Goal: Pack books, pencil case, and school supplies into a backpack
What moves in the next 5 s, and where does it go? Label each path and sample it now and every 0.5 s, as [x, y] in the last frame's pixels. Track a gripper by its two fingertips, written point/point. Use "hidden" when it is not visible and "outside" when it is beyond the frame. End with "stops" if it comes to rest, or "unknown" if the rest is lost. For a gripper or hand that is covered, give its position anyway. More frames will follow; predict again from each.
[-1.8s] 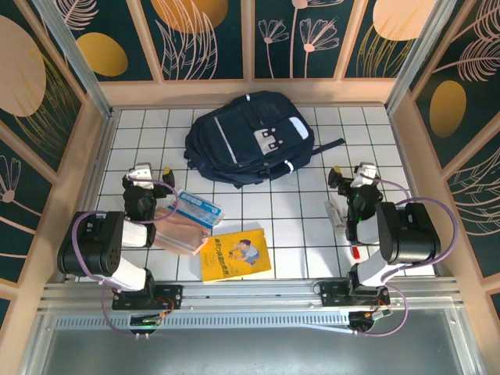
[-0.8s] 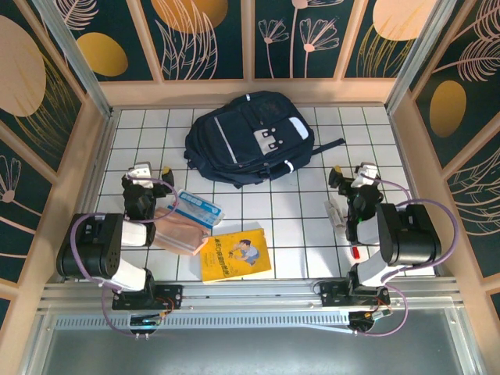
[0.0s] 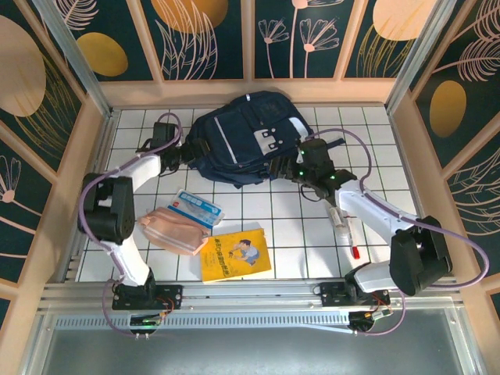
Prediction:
navy backpack: [250, 139] [267, 143] [286, 150] [286, 152] [284, 154] [268, 160] [252, 165] [245, 165] [242, 164] [245, 163] [248, 161]
left gripper: [209, 150]/[205, 142] [227, 163]/[223, 156] [273, 186]/[271, 178] [266, 147]/[266, 137] [258, 152]/[258, 144] [274, 169]/[277, 161] [290, 187]/[295, 179] [284, 184]/[289, 177] [272, 177]/[278, 171] [264, 173]/[268, 167] [255, 168]/[259, 163]
right gripper: [270, 170]/[273, 161] [264, 172]/[267, 164] [295, 170]/[297, 163] [318, 161]/[320, 155] [310, 165]/[312, 159] [314, 166]/[317, 159] [319, 167]/[322, 159] [313, 167]/[316, 159] [306, 166]/[309, 160] [303, 166]/[309, 167] [301, 166]/[309, 174]

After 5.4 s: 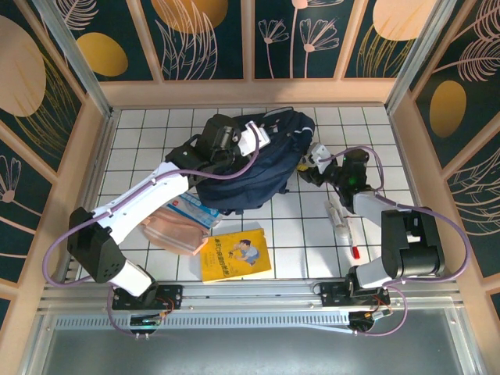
navy backpack: [250, 160] [250, 162] [250, 162] [251, 161] [253, 161] [254, 158] [253, 153] stops
left gripper: [248, 164]/[252, 159] [247, 166]/[251, 161] [247, 166]/[251, 161] [253, 166]/[257, 161] [260, 166]/[265, 161] [267, 164]/[271, 157] [272, 155]/[274, 147] [263, 190]/[261, 180] [268, 196]/[267, 187] [277, 195]/[276, 186] [278, 200]/[276, 191]
right gripper: [299, 166]/[309, 180] [301, 163]/[311, 176] [301, 161]/[313, 176] [293, 169]/[307, 183] [281, 180]/[299, 193] [272, 187]/[290, 198] [269, 185]/[281, 193] [265, 191]/[273, 200] [272, 185]/[285, 197] [277, 177]/[289, 188] [274, 172]/[281, 180]

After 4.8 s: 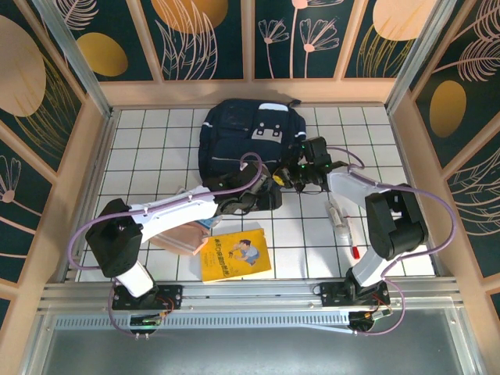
navy backpack: [250, 150] [250, 150] [248, 150] [248, 150] [247, 150] [248, 152] [252, 155] [256, 158] [257, 159] [259, 156] [264, 159]
left gripper: [279, 203]/[277, 193] [276, 194]/[274, 186] [280, 183]/[277, 178] [280, 179]/[277, 175] [275, 180]/[272, 176] [272, 185]/[270, 180] [271, 192]/[270, 186] [270, 199]/[270, 192] [272, 200]/[271, 193] [254, 199]/[253, 192] [257, 200]/[257, 193]
right gripper: [274, 175]/[281, 184] [273, 166]/[280, 174] [270, 162]/[277, 171] [269, 163]/[275, 172] [267, 164]/[274, 173] [267, 166]/[275, 177] [270, 169]/[278, 183] [272, 171]/[281, 189] [278, 181]/[285, 194] [285, 175]/[293, 187] [284, 174]/[294, 190]

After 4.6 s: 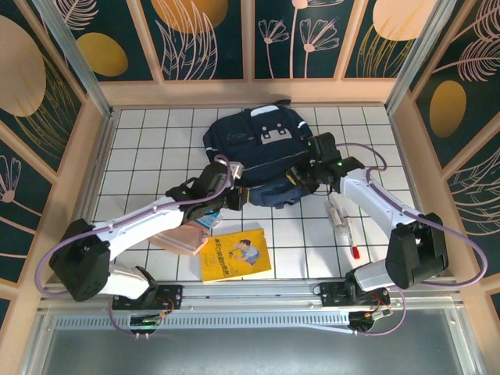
navy backpack: [259, 155] [265, 160] [270, 163] [271, 163] [269, 164] [268, 165] [267, 168] [269, 173] [265, 172] [261, 168] [254, 164]
left gripper: [249, 198]/[248, 191] [259, 200]/[260, 194] [268, 202]/[269, 196] [269, 205]/[271, 199] [261, 206]/[263, 199] [238, 198]/[240, 191] [227, 190]/[228, 183] [258, 186]/[260, 177] [300, 204]/[306, 194] [292, 207]/[298, 200] [283, 207]/[287, 201]
right gripper: [287, 173]/[295, 184] [283, 175]/[293, 191] [279, 175]/[289, 192] [275, 174]/[279, 185] [276, 203]/[288, 214] [273, 203]/[284, 212] [276, 198]/[285, 205] [308, 177]/[310, 185] [344, 171]/[341, 177] [341, 172]/[338, 178] [339, 173]/[336, 179]

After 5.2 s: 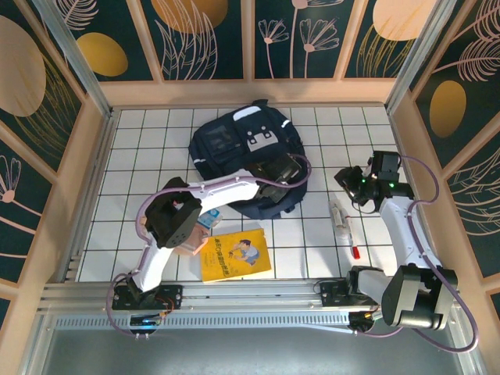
navy backpack: [249, 160] [248, 160] [246, 160] [241, 160] [241, 160] [239, 160] [238, 159] [232, 157] [224, 155] stops
yellow book: [235, 255] [235, 255] [235, 255] [235, 255] [235, 255] [235, 255] [235, 255] [236, 255] [238, 255] [238, 255] [249, 250]
left gripper: [276, 202]/[280, 196] [256, 168]/[261, 163] [247, 166]/[252, 162] [234, 158]/[238, 153] [232, 161]/[237, 156] [232, 163]/[237, 158] [232, 165]/[237, 160] [229, 170]/[234, 165] [224, 176]/[229, 172] stops
right gripper: [338, 173]/[335, 179] [320, 188]/[316, 195] [301, 195]/[298, 203] [280, 212]/[279, 222] [330, 199]/[328, 205] [306, 219]/[306, 228] [282, 239]/[284, 251] [277, 240]/[279, 252] [282, 238]/[291, 248] [272, 256]/[287, 263] [281, 235]/[289, 242]

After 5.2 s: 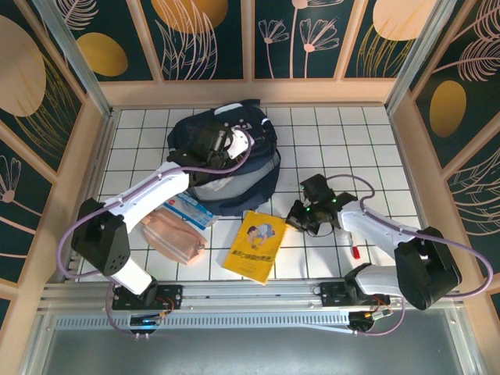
yellow book: [255, 246] [257, 246] [257, 246] [258, 246] [258, 248] [261, 246] [264, 233] [268, 220] [275, 209] [290, 202] [305, 195]
left gripper: [219, 173]/[223, 170] [233, 218]/[233, 210] [245, 239]/[243, 229] [252, 243]/[250, 234] [246, 250]/[248, 240] [239, 255]/[245, 244] [245, 241]/[249, 231] [252, 227]/[253, 219] [254, 215]/[255, 208] [252, 208]/[255, 200] [249, 200]/[255, 192]
right gripper: [287, 220]/[292, 227] [286, 220]/[302, 231] [283, 229]/[297, 241] [280, 238]/[287, 249] [280, 238]/[285, 249] [280, 234]/[285, 244] [281, 223]/[285, 232] [282, 212]/[285, 220] [287, 203]/[289, 211] [298, 197]/[300, 205] [308, 192]/[311, 198]

